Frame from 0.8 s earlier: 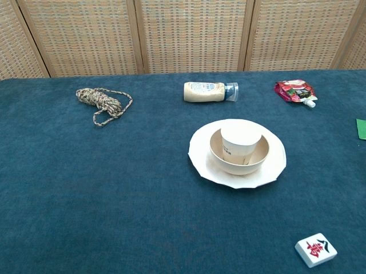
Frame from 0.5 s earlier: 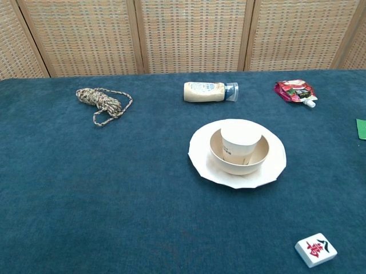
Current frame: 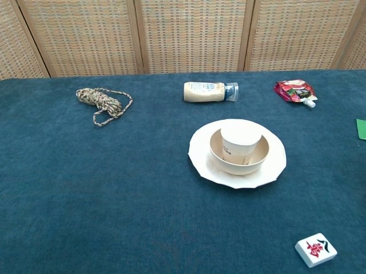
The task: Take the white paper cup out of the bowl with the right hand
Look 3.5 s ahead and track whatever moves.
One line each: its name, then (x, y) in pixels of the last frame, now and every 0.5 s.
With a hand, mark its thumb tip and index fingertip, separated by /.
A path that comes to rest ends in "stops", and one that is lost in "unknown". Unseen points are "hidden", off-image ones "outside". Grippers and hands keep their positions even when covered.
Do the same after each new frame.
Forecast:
white paper cup: (240, 142) (240, 142) (240, 142) (240, 144) (239, 129) (277, 93) (329, 117) (344, 132)
right robot hand: outside (297, 154)/(266, 96) (269, 153)/(245, 104) (249, 154)/(232, 117) (244, 137)/(233, 106) (281, 98)/(274, 68) (333, 121)/(326, 93) (351, 136)/(339, 85)

